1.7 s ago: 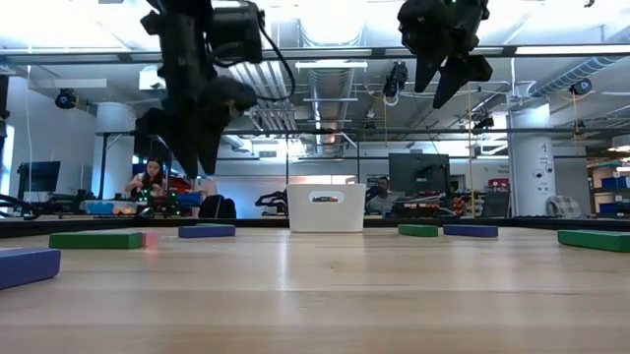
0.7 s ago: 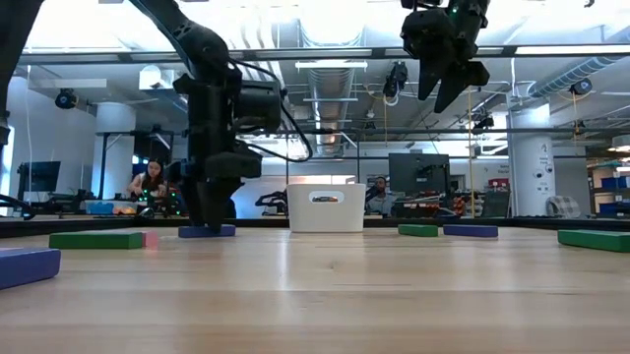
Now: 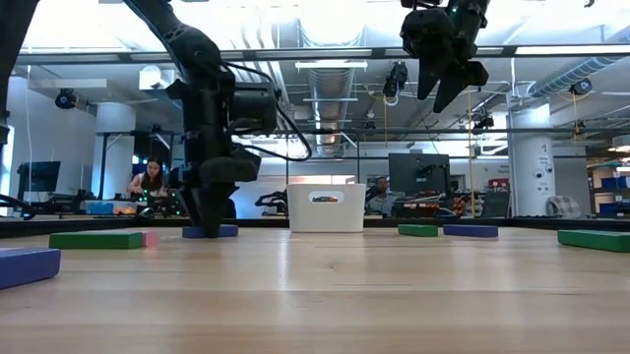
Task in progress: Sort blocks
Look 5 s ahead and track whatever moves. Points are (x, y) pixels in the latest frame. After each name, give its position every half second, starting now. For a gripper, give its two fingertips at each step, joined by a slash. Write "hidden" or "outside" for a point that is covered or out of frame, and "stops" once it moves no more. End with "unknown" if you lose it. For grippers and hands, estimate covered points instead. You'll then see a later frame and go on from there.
purple block: (211, 231) (209, 206) (261, 143) (289, 138) (309, 150) hidden hidden hidden hidden hidden hidden
left gripper: (213, 237)/(207, 233) (210, 212)/(207, 208) (258, 148)/(254, 144) (286, 143)/(282, 139) (307, 155)/(303, 152) (313, 146)/(309, 143) (309, 124)/(304, 120) (305, 102)/(300, 97) (271, 79)/(267, 75) (229, 60)/(225, 57) (167, 55)/(164, 52)
right gripper: (420, 99)/(436, 112) (419, 99)/(436, 112) (421, 93)/(437, 108) (426, 80)/(442, 98) (432, 66)/(448, 85) (433, 62)/(450, 82) (431, 64)/(447, 84) (429, 66)/(445, 86) (428, 67)/(445, 87) (428, 68)/(446, 87) (402, 52)/(416, 75)

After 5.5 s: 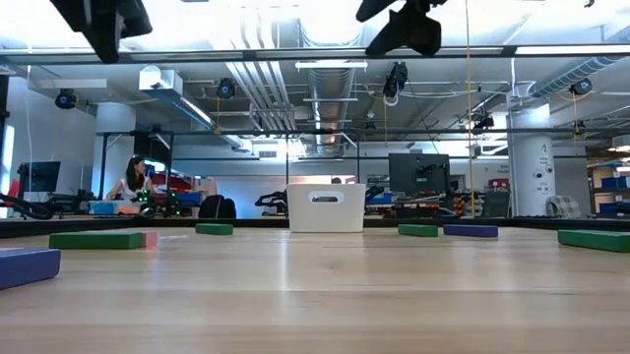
left gripper: (110, 64)/(107, 61) (104, 69)/(101, 66) (67, 70)/(65, 66) outside outside outside outside outside outside outside outside
right gripper: (358, 20)/(367, 54) (379, 0)/(388, 35) (403, 0)/(411, 25) (409, 0)/(418, 24) (409, 0)/(417, 24) (407, 0)/(416, 26) (406, 0)/(414, 28) (405, 0)/(413, 30) stops

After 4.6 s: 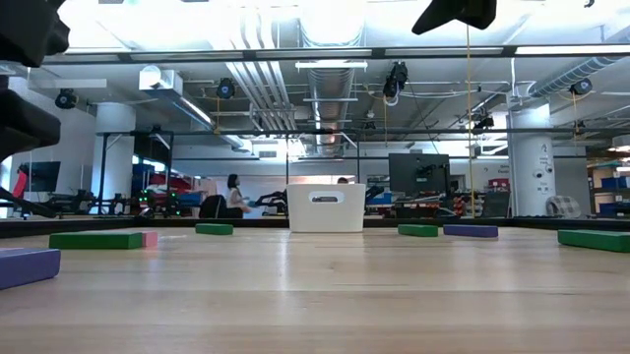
right gripper: (405, 0)/(412, 32) (405, 0)/(413, 33) (405, 0)/(413, 33) (406, 0)/(413, 33) (405, 0)/(413, 33) (405, 0)/(412, 33) (404, 0)/(412, 33) (404, 0)/(411, 32) (404, 2)/(410, 35) (406, 9)/(416, 42) (411, 18)/(426, 51)

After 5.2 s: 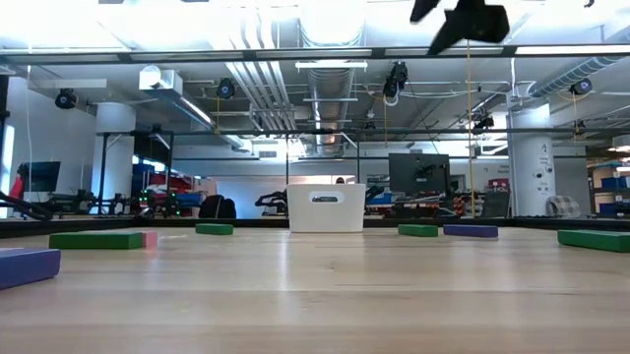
green block: (417, 230) (417, 230) (417, 230) (417, 230) (417, 230) (419, 230) (418, 216) (418, 157) (448, 63) hidden hidden
left gripper: outside outside outside (202, 54)/(224, 0) (189, 71)/(218, 12) (187, 75)/(216, 15) (187, 75)/(216, 16) (187, 75)/(216, 16) (188, 75)/(217, 17) (188, 76)/(217, 18) (191, 83)/(219, 29)
right gripper: (412, 22)/(430, 55) (397, 80)/(428, 93) (393, 144)/(418, 152) (396, 201)/(419, 201) (399, 229)/(423, 226) (400, 234)/(418, 231) (396, 220)/(410, 216) (394, 157)/(410, 155) (421, 67)/(439, 67) outside outside

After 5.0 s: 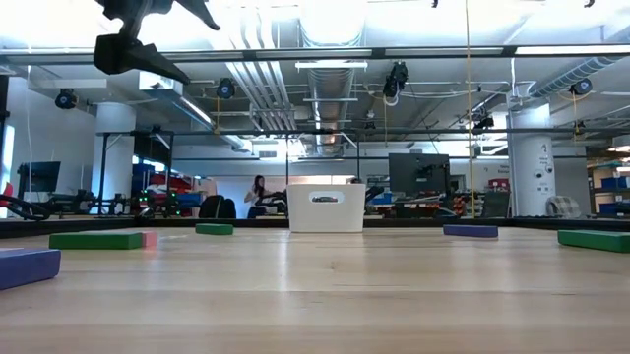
left gripper: (191, 83)/(219, 29) (198, 82)/(229, 24) (199, 78)/(230, 20) (200, 77)/(230, 19) (200, 77)/(230, 19) (200, 77)/(230, 18) (170, 87)/(198, 50) (181, 125)/(207, 121) (204, 173)/(224, 171) (200, 213)/(221, 208) (201, 232)/(222, 227)
right gripper: outside outside outside outside outside outside (439, 41)/(439, 67) (408, 30)/(411, 54) (399, 26)/(405, 52) stops

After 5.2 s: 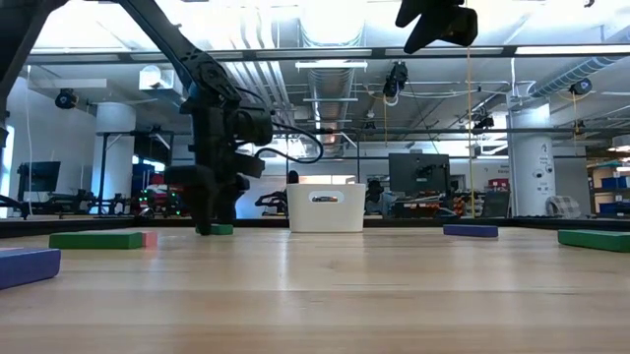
green block: (214, 229) (210, 229) (214, 181) (234, 53) hidden hidden hidden hidden hidden hidden hidden
left gripper: (204, 235)/(225, 230) (209, 235)/(214, 231) (217, 186)/(220, 181) (237, 53)/(242, 52) outside outside outside outside outside (297, 77)/(300, 49) (294, 73)/(298, 45)

